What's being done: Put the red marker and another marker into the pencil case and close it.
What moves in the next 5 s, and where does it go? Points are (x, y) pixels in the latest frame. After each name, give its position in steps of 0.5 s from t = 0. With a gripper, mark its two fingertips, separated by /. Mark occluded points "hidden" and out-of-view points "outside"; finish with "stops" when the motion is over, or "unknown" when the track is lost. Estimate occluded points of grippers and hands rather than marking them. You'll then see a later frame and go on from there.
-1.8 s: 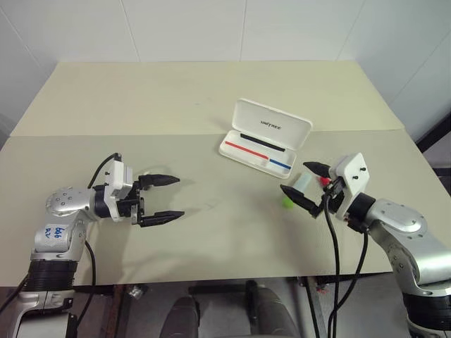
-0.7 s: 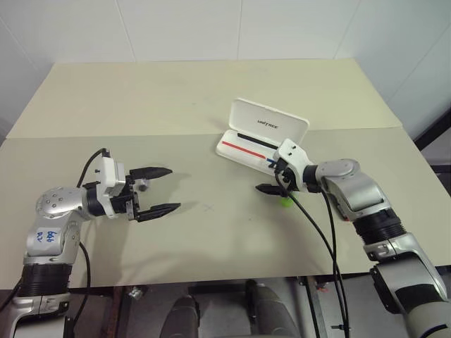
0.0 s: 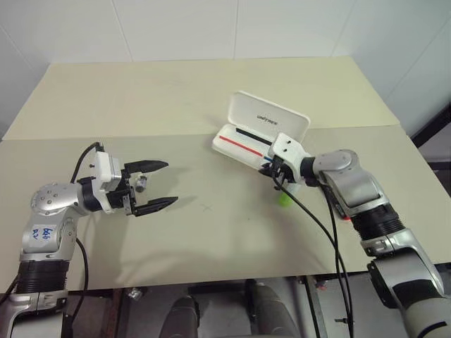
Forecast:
white pencil case: (261, 134) (212, 179) (215, 184) (216, 187) (219, 186) (220, 185) (219, 185) (218, 185) (216, 185) stops
red and black marker: (333, 198) (333, 196) (333, 196) (333, 196) (336, 198) (337, 198) (332, 182) (325, 157) (259, 154) (217, 186) (210, 190)
left gripper: (168, 164)/(178, 198) (170, 167)/(177, 201) (165, 170)/(172, 204) (166, 170)/(173, 204) (171, 172)/(178, 205) (174, 172)/(181, 206) (176, 172)/(183, 205) (176, 171)/(183, 205) (175, 171)/(183, 204) (167, 173)/(175, 206) (167, 174)/(175, 208)
right gripper: (264, 164)/(258, 171) (231, 208)/(228, 215) (232, 211)/(234, 229) (235, 207)/(239, 237) (286, 177)/(278, 210) (334, 171)/(315, 193) (335, 165)/(318, 180) (318, 145)/(310, 155) (247, 149)/(245, 156) (206, 182)/(206, 189) (205, 176)/(203, 203)

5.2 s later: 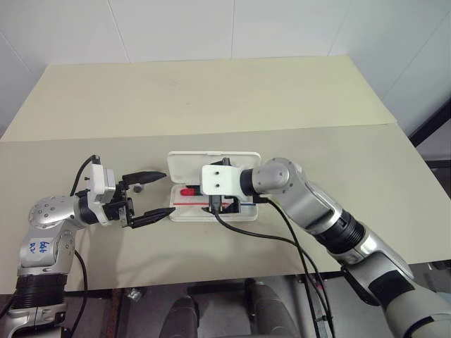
white pencil case: (214, 187) (217, 186) (212, 186) (212, 186) (206, 186) (204, 187) (209, 186) stops
red and black marker: (208, 192) (209, 197) (206, 199) (206, 199) (200, 199) (198, 200) (204, 199) stops
green highlighter: hidden hidden (288, 187) (288, 187) (283, 186) (280, 178) (273, 165) (230, 185) (204, 189) (202, 194) (200, 199)
small grey pencil sharpener: (138, 185) (141, 184) (137, 185) (137, 185) (132, 187) (129, 189) (135, 186) stops
left gripper: (167, 175)/(175, 208) (170, 173)/(178, 206) (174, 172)/(183, 205) (168, 177)/(179, 209) (166, 180)/(178, 212) (165, 180)/(178, 212) (163, 176)/(175, 208) (164, 170)/(174, 204) (162, 175)/(171, 208) (157, 179)/(168, 212) (152, 183)/(165, 216)
right gripper: (205, 173)/(202, 208) (248, 198)/(256, 236) (284, 186)/(300, 215) (278, 177)/(295, 204) (275, 182)/(285, 196) (272, 174)/(276, 186) (268, 156)/(266, 171) (228, 177)/(226, 192) (203, 182)/(202, 197) (199, 186)/(198, 201) (196, 190)/(195, 206)

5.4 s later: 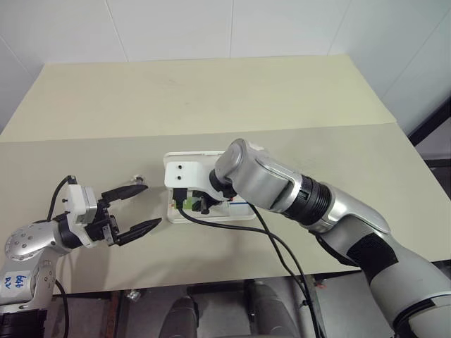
white pencil case: (211, 187) (211, 187) (213, 187) (212, 187) (213, 186) (217, 185) stops
green highlighter: (199, 204) (200, 209) (203, 210) (202, 210) (202, 210) (205, 208) stops
small grey pencil sharpener: (137, 184) (137, 184) (139, 184) (138, 184) (139, 184) (144, 183) (153, 185) (186, 193) (220, 201) (246, 210) (251, 203)
left gripper: (148, 187)/(162, 219) (147, 185)/(162, 218) (147, 181)/(163, 213) (132, 173)/(157, 194) (129, 178)/(156, 191) (128, 181)/(153, 186) (149, 183)/(159, 185) (183, 190)/(190, 195) (217, 196)/(222, 205) (243, 205)/(248, 215) (248, 199)/(253, 208)
right gripper: (193, 194)/(192, 209) (193, 195)/(191, 217) (192, 192)/(194, 226) (209, 198)/(218, 237) (229, 180)/(232, 221) (238, 173)/(238, 213) (246, 173)/(244, 212) (262, 174)/(259, 211) (279, 175)/(273, 210) (289, 174)/(283, 208) (290, 173)/(283, 207)

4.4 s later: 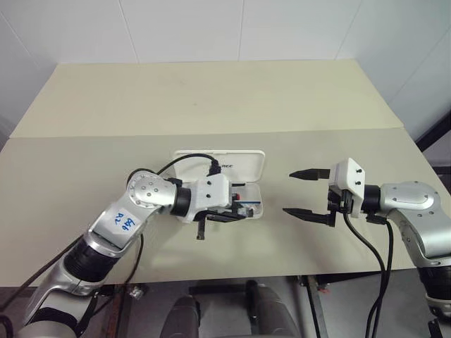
white pencil case: (219, 184) (220, 184) (220, 184) (220, 184) (220, 184) (220, 184) (221, 184) (220, 188) (219, 195) (218, 199) (218, 199)
left gripper: (242, 206)/(247, 216) (247, 200)/(252, 209) (249, 194)/(255, 212) (246, 185)/(255, 213) (223, 150)/(232, 177) (196, 114)/(201, 126) (176, 130)/(177, 133) (176, 157)/(176, 161) (189, 180)/(189, 184) (200, 197)/(200, 200) (202, 202)/(201, 205)
right gripper: (289, 175)/(283, 208) (290, 173)/(283, 207) (291, 173)/(283, 206) (292, 173)/(283, 206) (291, 173)/(282, 206) (287, 168)/(278, 201) (285, 164)/(275, 199) (283, 173)/(277, 205) (294, 165)/(292, 199) (301, 157)/(302, 192) (300, 155)/(300, 190)

